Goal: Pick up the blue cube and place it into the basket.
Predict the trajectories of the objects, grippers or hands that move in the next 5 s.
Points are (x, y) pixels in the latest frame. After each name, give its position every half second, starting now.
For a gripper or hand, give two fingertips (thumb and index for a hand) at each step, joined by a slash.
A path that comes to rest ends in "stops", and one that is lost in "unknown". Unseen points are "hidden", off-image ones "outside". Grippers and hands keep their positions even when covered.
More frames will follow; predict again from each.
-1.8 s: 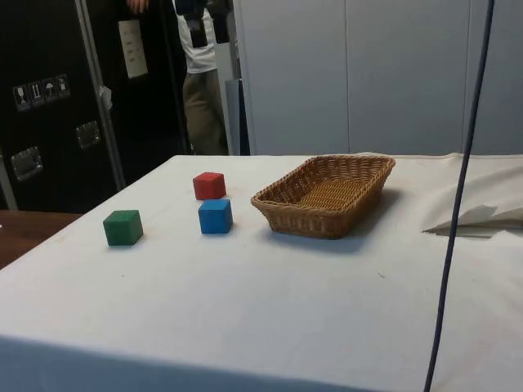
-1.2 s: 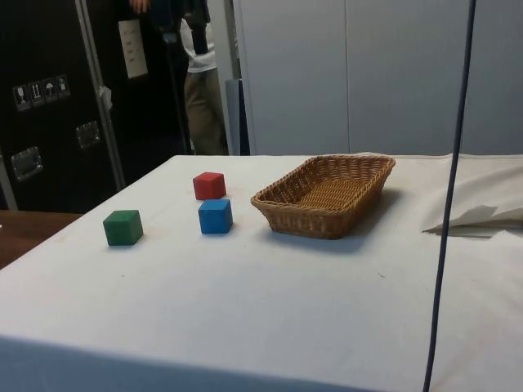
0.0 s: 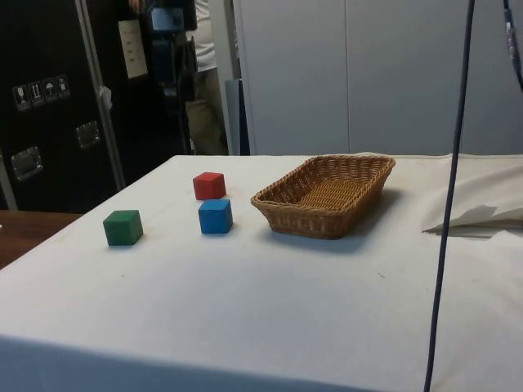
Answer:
blue cube: (216, 216) (216, 216) (216, 216) (216, 216) (216, 216) (216, 216) (216, 216) (216, 216) (215, 216) (210, 199) (206, 179)
robot gripper: (172, 109)/(188, 100) (186, 139)/(199, 127) (197, 166)/(209, 151) (202, 177)/(215, 161) (204, 189)/(217, 173) (205, 201)/(219, 186) (206, 213)/(221, 198) (208, 224)/(221, 207) (210, 233)/(220, 218) (205, 215)/(215, 201) (200, 195)/(211, 183)

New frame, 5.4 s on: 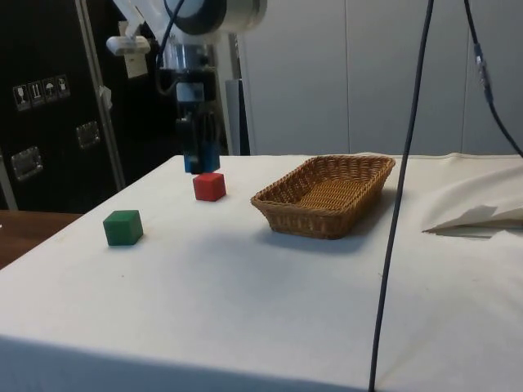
blue cube: (202, 157) (212, 133) (238, 128) (265, 127) (289, 131) (312, 137) (328, 153) (333, 163) (336, 172) (338, 185) (339, 186)
robot gripper: (196, 173)/(207, 162) (207, 148)/(217, 139) (234, 143)/(242, 134) (262, 141)/(269, 133) (287, 146)/(292, 137) (311, 153)/(314, 143) (327, 169)/(330, 158) (331, 180)/(334, 167) (334, 189)/(337, 177) (337, 203)/(339, 190) (337, 205)/(339, 190)
human hand: outside outside (145, 5)/(138, 11) (147, 5)/(139, 11) (147, 5)/(139, 11) (147, 5)/(139, 11) (147, 5)/(139, 11) (136, 4)/(127, 5) outside outside outside

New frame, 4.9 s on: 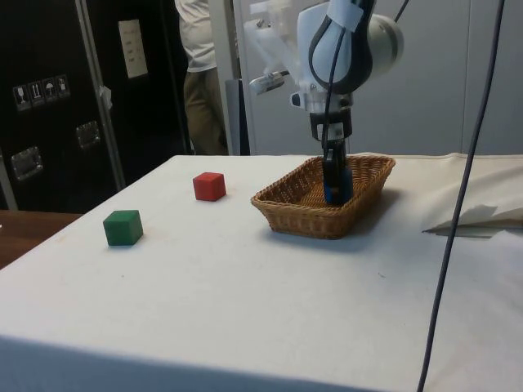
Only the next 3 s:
robot gripper: (337, 204)/(339, 191) (336, 208)/(341, 187) (329, 192)/(336, 174) (322, 176)/(330, 161) (315, 160)/(325, 148) (290, 145)/(302, 133) (270, 133)/(283, 121)

